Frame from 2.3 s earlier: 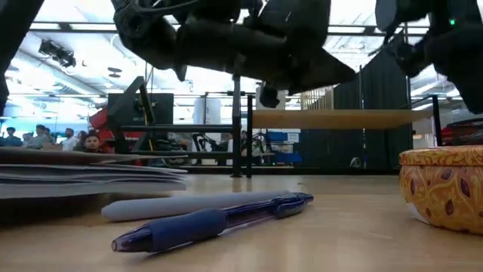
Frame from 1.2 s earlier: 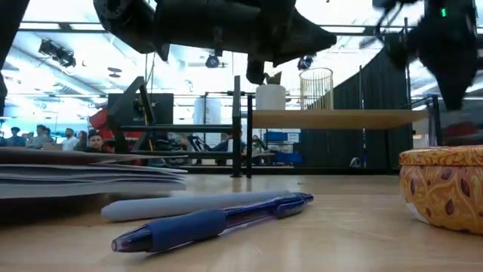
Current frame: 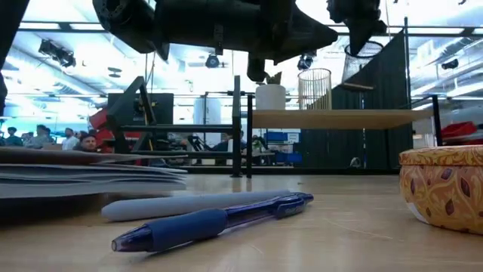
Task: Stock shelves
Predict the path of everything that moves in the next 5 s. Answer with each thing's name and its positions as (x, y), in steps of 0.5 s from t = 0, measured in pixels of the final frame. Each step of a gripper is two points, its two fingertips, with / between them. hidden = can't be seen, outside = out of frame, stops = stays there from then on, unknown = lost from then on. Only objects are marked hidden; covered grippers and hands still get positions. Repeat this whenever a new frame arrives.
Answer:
black mesh pen cup: (362, 66) (370, 77) (378, 87) (386, 97) (386, 97) (386, 97) (386, 97) (386, 97) hidden hidden (386, 97)
light gray pen: (195, 205) (195, 205) (195, 205) (195, 205) (195, 205) (195, 205) (195, 205) (195, 205) (206, 203) (249, 176) (278, 71)
blue Paper Mate pen: (214, 221) (214, 221) (214, 221) (214, 221) (214, 221) (214, 221) (214, 221) (214, 221) (227, 222) (279, 224) (279, 224)
left gripper: (337, 36)/(334, 38) (338, 36)/(334, 38) (338, 36)/(335, 38) (339, 36)/(335, 38) (336, 37)/(332, 40) (283, 43)/(283, 44) (203, 70)/(185, 67) (196, 141)/(156, 132) (201, 211)/(189, 201) (238, 185)/(233, 181) (278, 77)/(273, 74)
right gripper: (352, 56)/(356, 55) (359, 65)/(364, 64) (367, 74)/(371, 73) (374, 82)/(379, 82) outside outside (346, 47)/(358, 47) (293, 109)/(319, 108) (296, 134)/(337, 118) (352, 161)/(389, 150) (377, 127)/(394, 121)

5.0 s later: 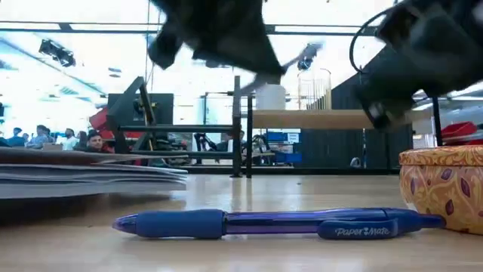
light gray pen: (278, 71) hidden hidden hidden hidden hidden (306, 63) (310, 76) (308, 88) (305, 88) (313, 86)
left gripper: (278, 77)/(273, 74) outside outside outside outside outside (286, 127)/(265, 127) (285, 123)/(264, 125) (291, 116)/(270, 118) (294, 114)/(273, 117) (287, 76)/(270, 81)
right gripper: (377, 127)/(394, 121) (341, 53)/(347, 50) outside outside outside outside (303, 55)/(307, 57) (300, 64)/(304, 66) (299, 67)/(308, 68) (293, 43)/(303, 44) outside

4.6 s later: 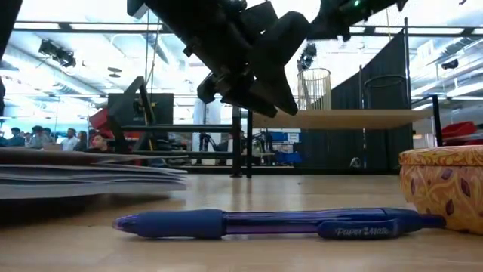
light gray pen: (305, 88) (315, 85) (315, 85) (315, 85) (315, 85) (315, 85) hidden hidden (315, 85) stops
blue Paper Mate pen: (279, 224) (279, 224) (279, 224) (279, 224) (279, 222) (293, 224) (314, 219) (268, 212) (260, 134) hidden hidden
left gripper: (294, 114)/(273, 116) (285, 66)/(269, 73) (195, 16)/(190, 14) (308, 68)/(192, 60) (324, 247)/(287, 218) (349, 256)/(313, 224) (404, 250)/(361, 227) (350, 232)/(329, 219) (332, 139)/(314, 134) outside outside

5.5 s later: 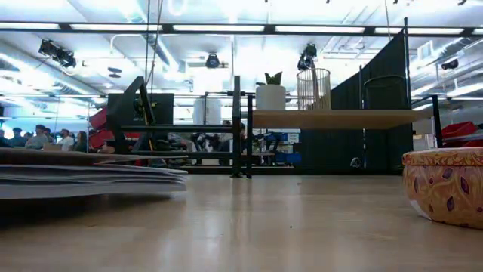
blue Paper Mate pen: hidden hidden hidden hidden (315, 2) (346, 23) (360, 35) (364, 54) (384, 86) (389, 91) (391, 90)
left gripper: outside outside outside outside outside (354, 29)/(349, 29) (366, 45)/(361, 44) (373, 50)/(358, 50) (370, 47)/(356, 48) outside outside
right gripper: outside outside outside outside outside (344, 11)/(349, 13) (354, 34)/(360, 35) (358, 61)/(365, 62) (360, 40)/(372, 42) (348, 28)/(359, 28) (332, 17)/(341, 16)

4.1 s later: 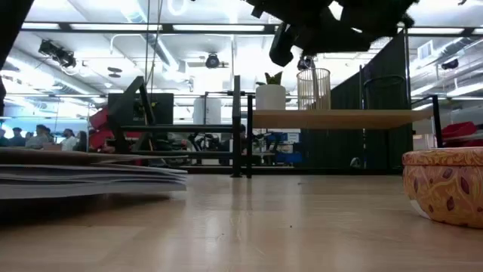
pink and gray notebook: (85, 173) (85, 173) (85, 173) (85, 173) (85, 173) (85, 173) (87, 173) (84, 171) (93, 202) (96, 195) (111, 147)
left gripper: (369, 47)/(355, 48) outside outside outside outside outside outside (9, 147)/(0, 147) (34, 143)/(10, 161) (70, 127)/(33, 149) (115, 80)/(82, 93)
right gripper: (361, 36)/(374, 38) (345, 25)/(355, 26) (329, 15)/(337, 14) (305, 43)/(312, 40) (291, 83)/(297, 79) (185, 161)/(195, 156) (173, 168)/(185, 170) (183, 177)/(191, 177) (226, 183)/(238, 183) (228, 201)/(244, 200) (249, 186)/(260, 185)

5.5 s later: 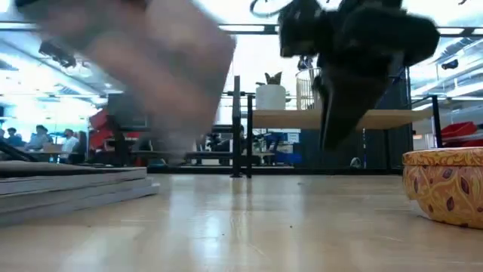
pink and gray notebook: (151, 62) (212, 19) (212, 42) (210, 85) (218, 112) (223, 119) (230, 116) (232, 116) (234, 114) (235, 110) (235, 110)
left gripper: (145, 9)/(137, 15) outside (210, 23)/(205, 23) (210, 67)/(204, 67) (218, 92)/(214, 92) (223, 98)/(219, 98) (230, 96)/(224, 97) (235, 92)/(226, 93) (236, 78)/(226, 77) (234, 57)/(224, 56) outside
right gripper: (329, 150)/(323, 148) (349, 65)/(344, 61) (360, 65)/(355, 62) (351, 63)/(346, 60) (343, 58)/(338, 55) (343, 58)/(338, 55) (342, 59)/(337, 56) (340, 59)/(335, 56) (337, 59)/(332, 56) (334, 58)/(329, 54) (336, 63)/(331, 59)

